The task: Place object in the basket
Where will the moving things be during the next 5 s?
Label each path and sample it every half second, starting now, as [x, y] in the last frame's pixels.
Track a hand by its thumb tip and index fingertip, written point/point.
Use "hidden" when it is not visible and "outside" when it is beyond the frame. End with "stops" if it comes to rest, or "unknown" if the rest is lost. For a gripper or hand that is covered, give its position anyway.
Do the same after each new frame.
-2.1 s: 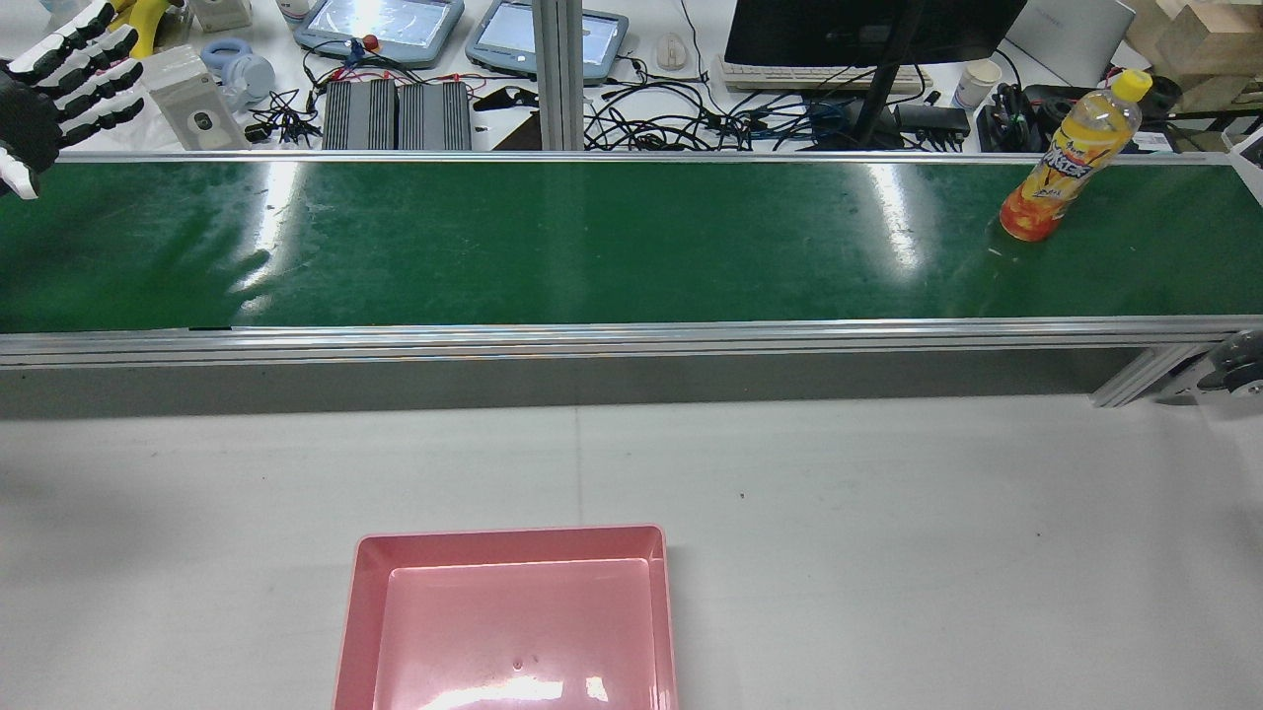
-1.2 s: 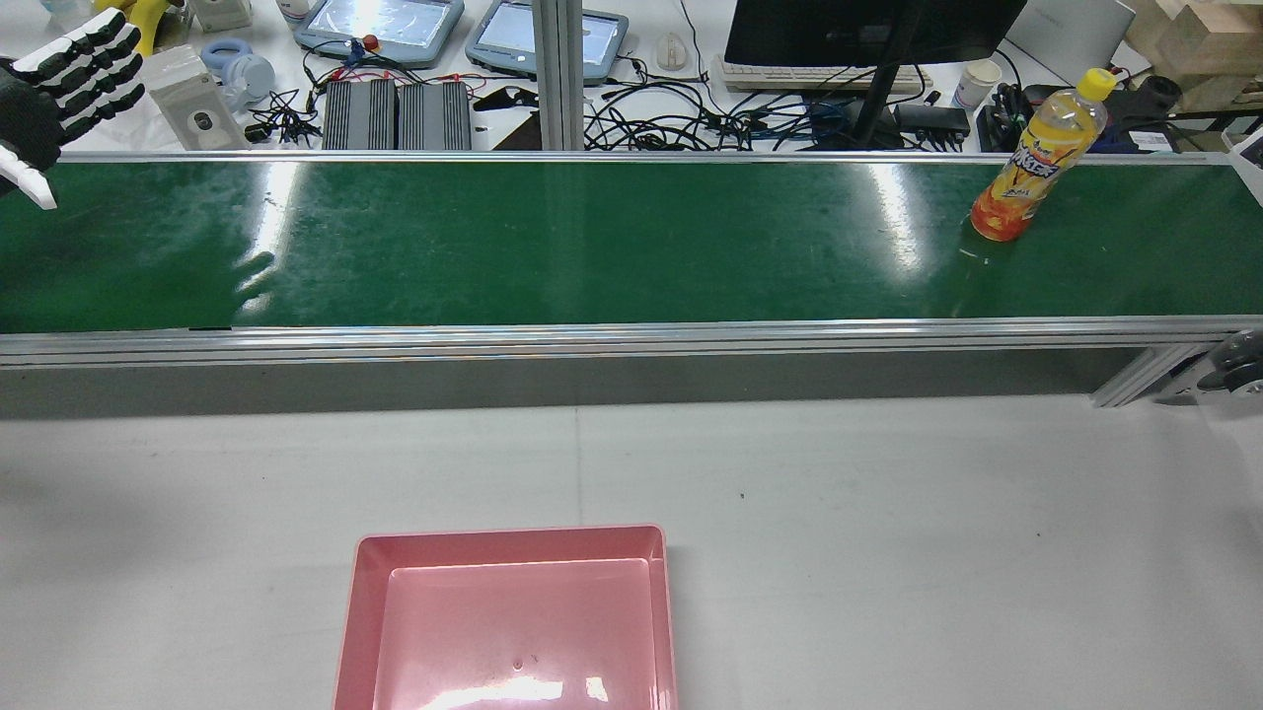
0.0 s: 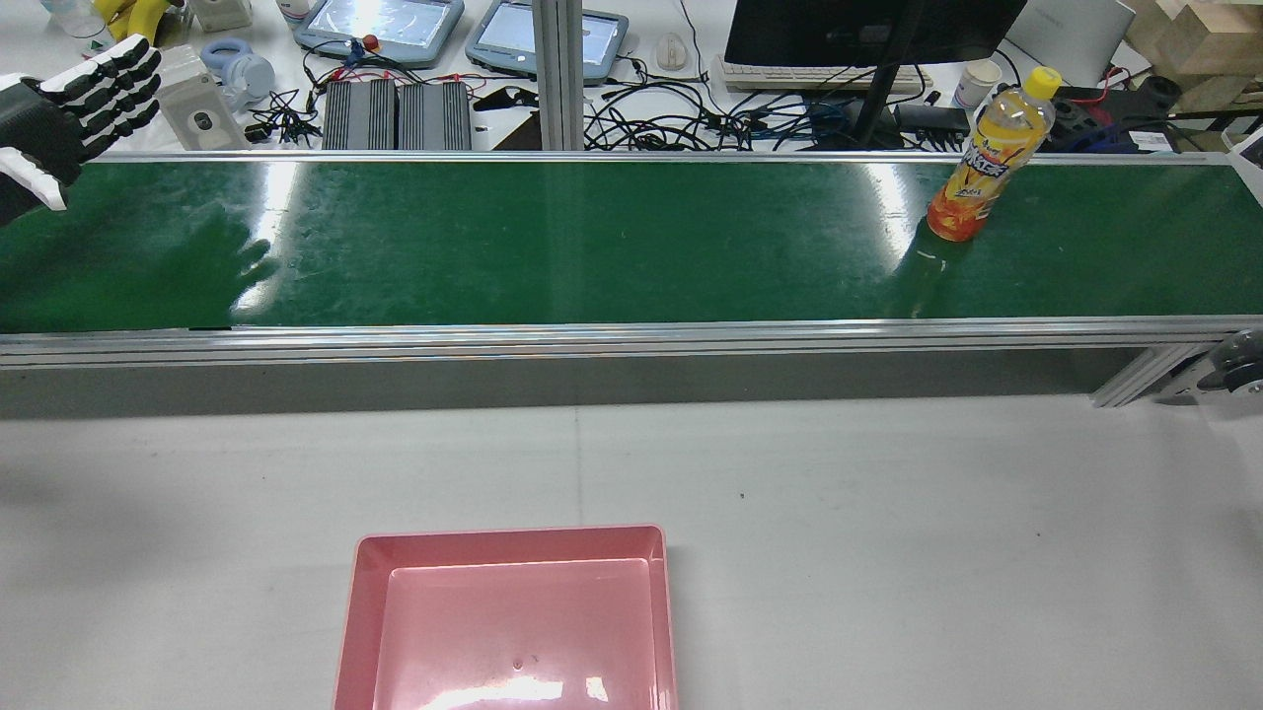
orange drink bottle with yellow cap: [991, 158] [971, 157] [951, 156] [932, 156] [913, 156] [892, 156] [870, 156] [850, 156] [829, 156] [810, 156] [791, 156]
five-fingered robot hand: [61, 207]/[144, 39] [71, 210]/[152, 37] [75, 204]/[155, 29] [83, 195]/[156, 16] [122, 214]/[181, 49] [118, 202]/[162, 36] [99, 181]/[138, 8] [102, 187]/[144, 15] [105, 193]/[150, 23] [109, 198]/[154, 29] [112, 201]/[158, 34]

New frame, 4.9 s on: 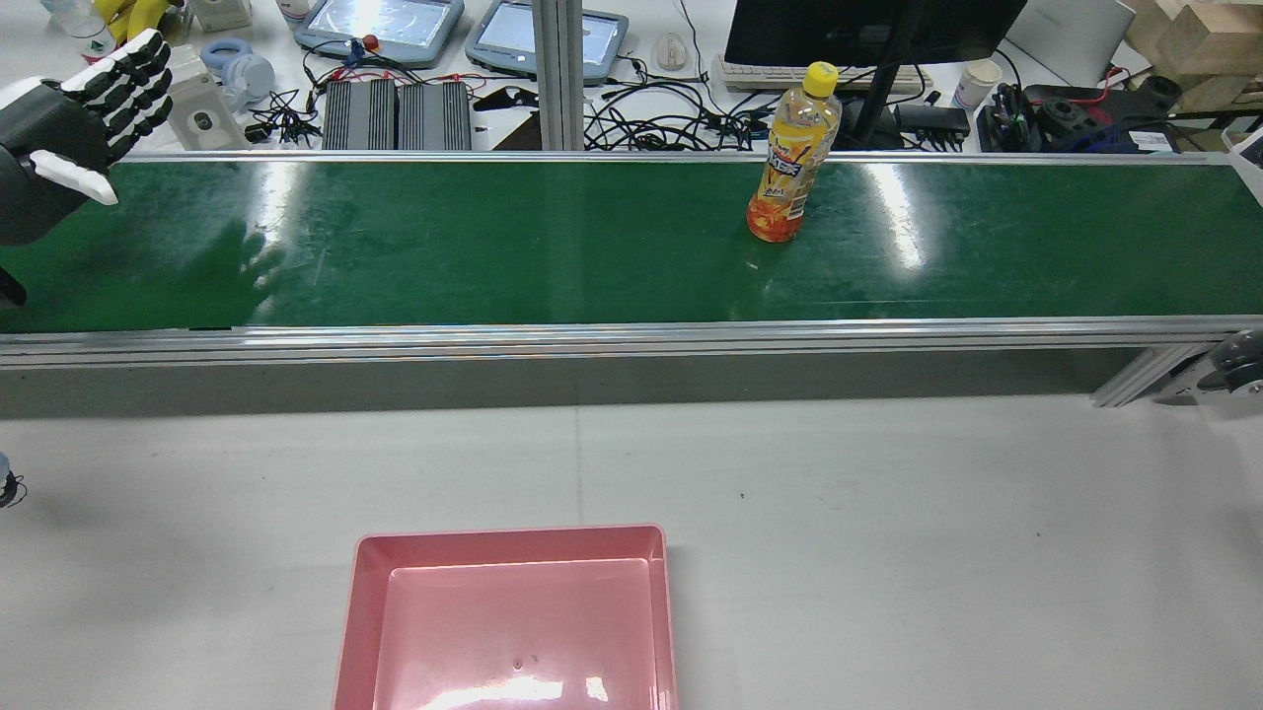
orange drink bottle with yellow cap: [793, 156] [771, 154] [750, 154] [730, 154] [709, 154] [689, 154] [670, 154] [648, 154] [627, 153] [605, 152] [582, 152]
five-fingered robot hand: [113, 201]/[158, 34] [111, 201]/[156, 34] [94, 197]/[135, 28] [73, 193]/[110, 26] [66, 191]/[100, 25] [64, 190]/[98, 24] [68, 189]/[103, 24] [77, 188]/[112, 24] [60, 185]/[91, 18] [43, 186]/[76, 18] [66, 188]/[102, 22]

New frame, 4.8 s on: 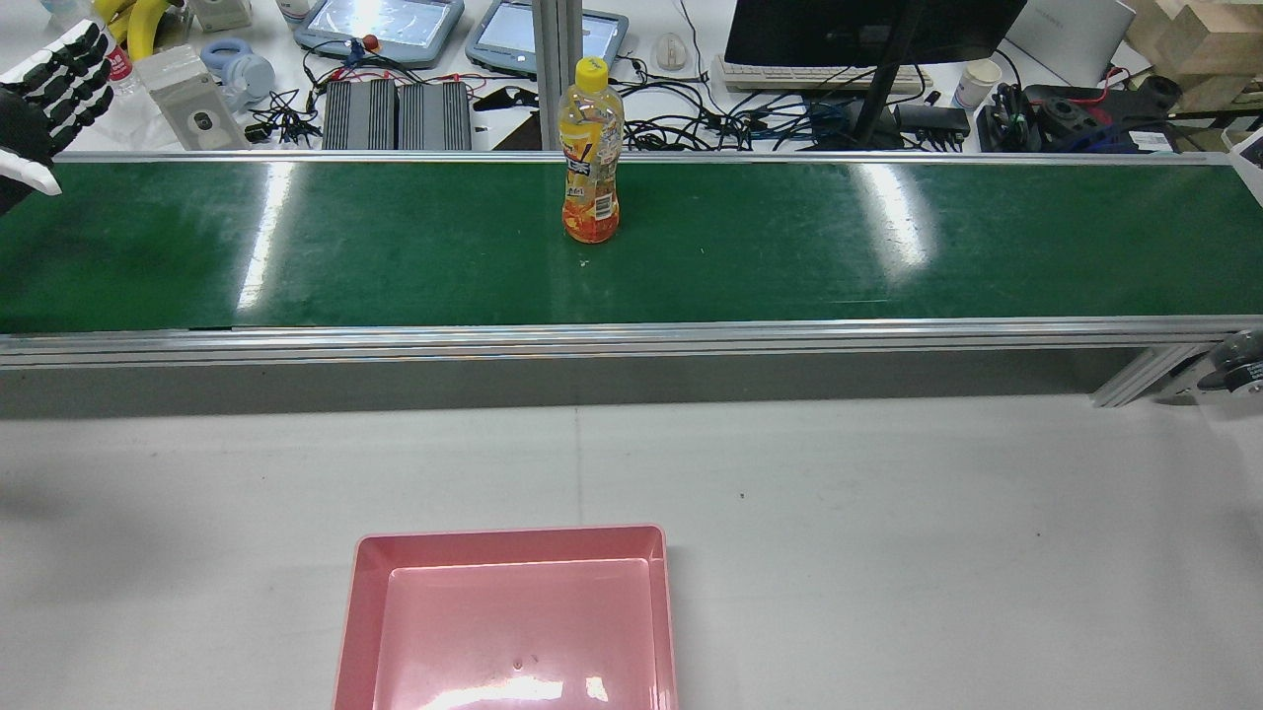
orange drink bottle with yellow cap: [590, 152] [568, 152] [547, 152] [524, 152] [503, 152] [480, 152] [458, 152] [436, 152] [413, 151] [391, 150] [378, 150]
five-fingered robot hand: [57, 191]/[93, 26] [81, 182]/[117, 15] [110, 181]/[146, 14] [164, 185]/[201, 18] [187, 181]/[219, 11] [204, 189]/[238, 19] [253, 206]/[287, 44] [288, 186]/[320, 32] [329, 198]/[350, 50] [364, 205]/[385, 59] [396, 191]/[417, 67]

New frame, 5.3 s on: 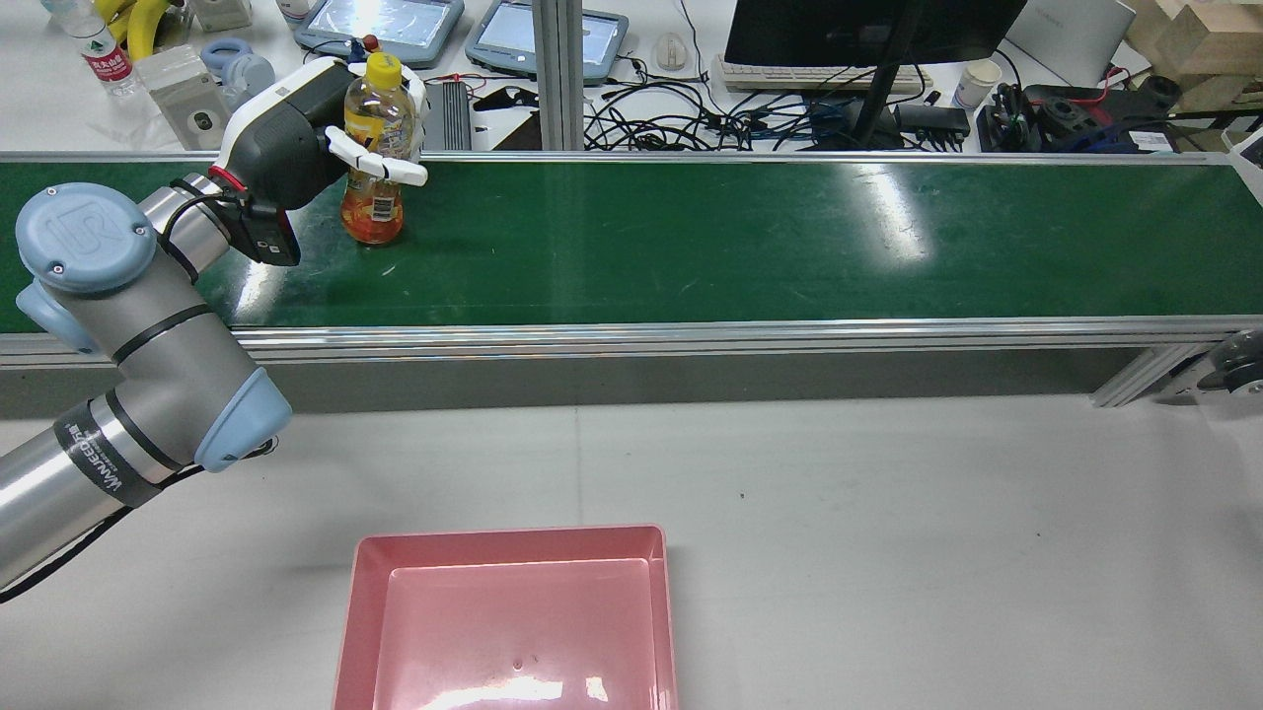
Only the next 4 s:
orange drink bottle with yellow cap: [377, 150] [374, 127] [314, 181] [324, 308] [388, 448] [402, 543] [408, 625] [455, 664] [547, 631]
five-fingered robot hand: [424, 177]/[422, 99] [398, 135]/[424, 80] [330, 193]/[374, 147] [331, 335]/[397, 275] [391, 490]/[470, 410] [392, 609]/[510, 496] [371, 708]/[536, 562] [274, 708]/[507, 491] [270, 708]/[501, 491]

